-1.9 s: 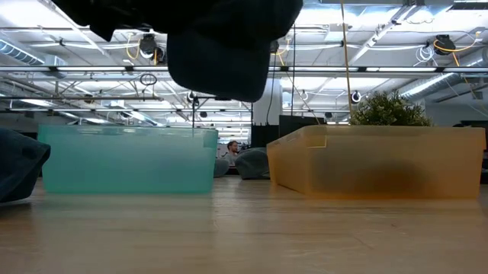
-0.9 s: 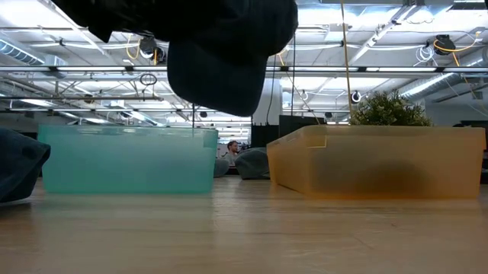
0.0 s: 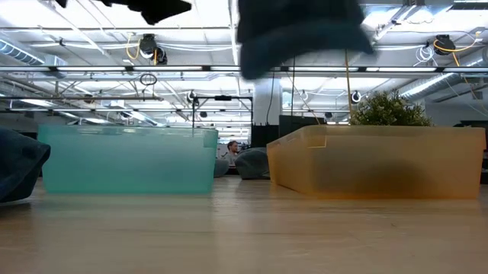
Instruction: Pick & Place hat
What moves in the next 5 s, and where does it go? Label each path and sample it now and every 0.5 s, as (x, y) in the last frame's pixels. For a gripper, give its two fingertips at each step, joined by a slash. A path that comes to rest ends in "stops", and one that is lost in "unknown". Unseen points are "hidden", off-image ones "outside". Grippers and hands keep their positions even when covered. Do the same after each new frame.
dark blue baseball cap: (301, 14) (328, 17) (343, 27) (350, 38) (347, 50) (349, 58) (350, 60) (349, 62) (351, 82) (350, 89) (338, 106)
robot's left gripper: (191, 4)/outside outside outside stops
robot's right gripper: outside outside outside outside outside outside outside outside (345, 20)/(345, 20) (343, 33)/(341, 34) (314, 61)/(307, 64)

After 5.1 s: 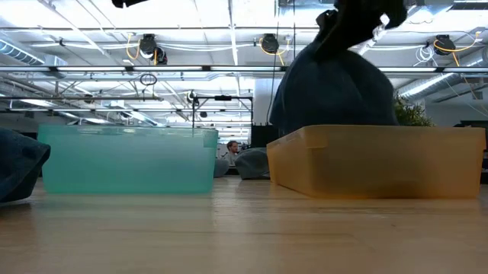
dark blue baseball cap: (335, 110) (332, 127) (332, 127) (333, 134) (333, 140) (326, 139) stops
robot's right gripper: (310, 68)/(303, 68) (294, 69)/(294, 58) (322, 60)/(319, 61) (332, 138)/(332, 138) (328, 158)/(328, 158) (309, 135)/(309, 135) (352, 83)/(352, 83) (366, 144)/(366, 144) (367, 160)/(367, 160) (357, 115)/(357, 115) (356, 14)/(356, 14)

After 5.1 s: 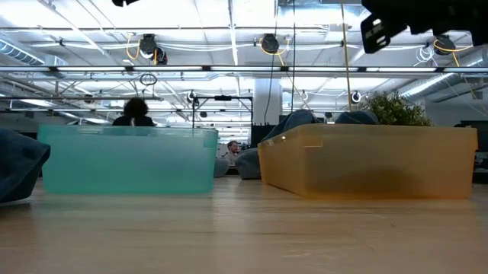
dark blue baseball cap: (6, 164) (6, 164) (6, 164) (6, 164) (6, 164) (13, 169) (20, 174) (27, 178) (26, 177) stops
robot's left gripper: outside outside (174, 6)/outside (73, 72)/(88, 19) outside outside outside outside outside outside outside
robot's right gripper: (360, 9)/(360, 9) (376, 6)/(376, 6) (376, 13)/(376, 13) (375, 14)/(375, 14) (378, 30)/(378, 30) (377, 22)/(377, 22) (377, 25)/(377, 25) stops

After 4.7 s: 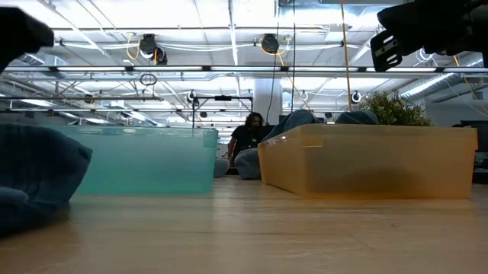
dark blue baseball cap: (24, 177) (21, 177) (10, 171) (2, 167) (2, 167) (2, 167) (2, 167) (2, 167) (2, 170) (4, 168) (7, 165)

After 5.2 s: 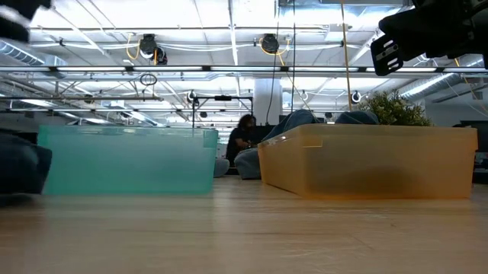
dark blue baseball cap: (8, 164) (68, 69) (125, 38) (186, 37) (202, 29) (200, 15) (198, 19) (202, 22) (205, 26) (207, 35) (250, 55)
teal translucent plastic bin: (127, 159) (179, 160) (197, 161) stops
robot's left gripper: outside (77, 29)/(76, 29) (139, 29)/(139, 29) (195, 22)/(195, 22) (206, 10)/(206, 11) outside (203, 1)/(203, 2) (209, 4)/(209, 5) (210, 12)/(209, 12) (210, 22)/(210, 25) (199, 42)/(203, 45)
robot's right gripper: (377, 33)/(377, 33) (377, 32)/(377, 32) (359, 17)/(359, 17) outside/(286, 17) outside/(257, 33) (264, 13)/(260, 49) outside/(249, 26) outside/(248, 21) outside outside outside

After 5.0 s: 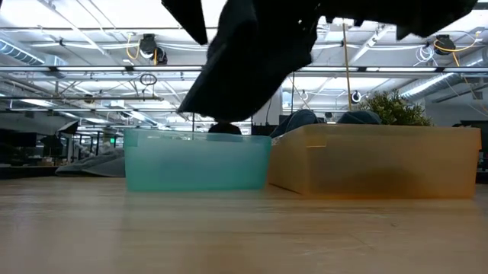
dark blue baseball cap: (250, 55) (301, 27) (374, 2) (343, 50) (338, 69) (346, 78) (361, 82) (367, 84) (366, 84) (352, 96) (339, 108)
robot's left gripper: (199, 42)/(203, 45) outside (193, 2)/outside (195, 2)/outside outside outside outside outside outside (195, 7)/outside (186, 5)/outside
robot's right gripper: outside outside outside outside (347, 8)/(346, 8) (363, 1)/(361, 2) (381, 17)/(378, 17) (375, 13)/(373, 14) (374, 13)/(371, 13) (347, 21)/(345, 22) (326, 91)/(324, 90)

